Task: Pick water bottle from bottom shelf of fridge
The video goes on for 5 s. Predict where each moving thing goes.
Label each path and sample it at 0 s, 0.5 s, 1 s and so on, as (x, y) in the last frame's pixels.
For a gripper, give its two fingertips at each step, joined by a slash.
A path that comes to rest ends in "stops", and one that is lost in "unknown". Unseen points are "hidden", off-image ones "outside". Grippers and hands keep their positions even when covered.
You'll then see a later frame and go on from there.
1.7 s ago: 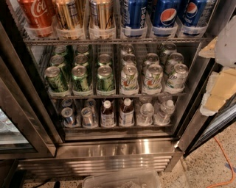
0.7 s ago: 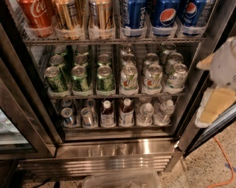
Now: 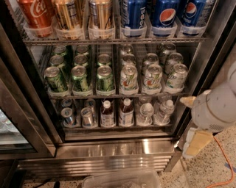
robot gripper: (180, 100)/(184, 156) (176, 108)/(184, 162) (170, 116)/(178, 169) (163, 124)/(169, 175) (157, 128)/(162, 177) (153, 131)/(157, 177) (153, 130)/(154, 176) (152, 129)/(150, 174) (151, 128)/(145, 171) (150, 127)/(140, 168) (150, 126)/(135, 164)

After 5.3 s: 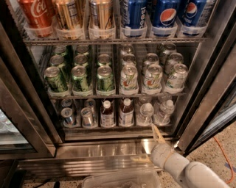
robot gripper: (153, 124)/(131, 159) (156, 123)/(130, 153) (161, 123)/(131, 149) (167, 123)/(134, 146) (169, 123)/(134, 144) (170, 119)/(133, 136) (165, 116)/(137, 127) (158, 117)/(143, 124) (160, 116)/(139, 125) (158, 115)/(138, 123) (155, 114)/(138, 121)

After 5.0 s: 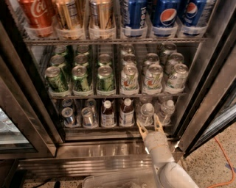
clear water bottle: (146, 114) (146, 114) (146, 114) (146, 114) (145, 112) (144, 112) (144, 113) (143, 112) (141, 108) (144, 112) (150, 119)
clear water bottle: (144, 102) (144, 102) (144, 102) (144, 102) (144, 102) (144, 102) (144, 102) (144, 102) (144, 102) (145, 103) (146, 108)
robot gripper: (155, 114)/(138, 121) (154, 112)/(136, 118) (155, 109)/(136, 116) (155, 108)/(135, 114) (154, 106)/(135, 112) (153, 107)/(135, 112) (152, 107)/(135, 112) (150, 106)/(134, 112) (148, 103)/(132, 109) (151, 107)/(135, 114) (156, 113)/(140, 123)

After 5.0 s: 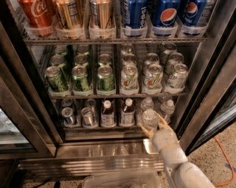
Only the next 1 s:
clear water bottle: (150, 119) (148, 123) (146, 123)
clear water bottle: (146, 108) (147, 114) (147, 112)
robot gripper: (156, 113)/(140, 123) (156, 118)/(137, 129) (155, 118)/(134, 131)

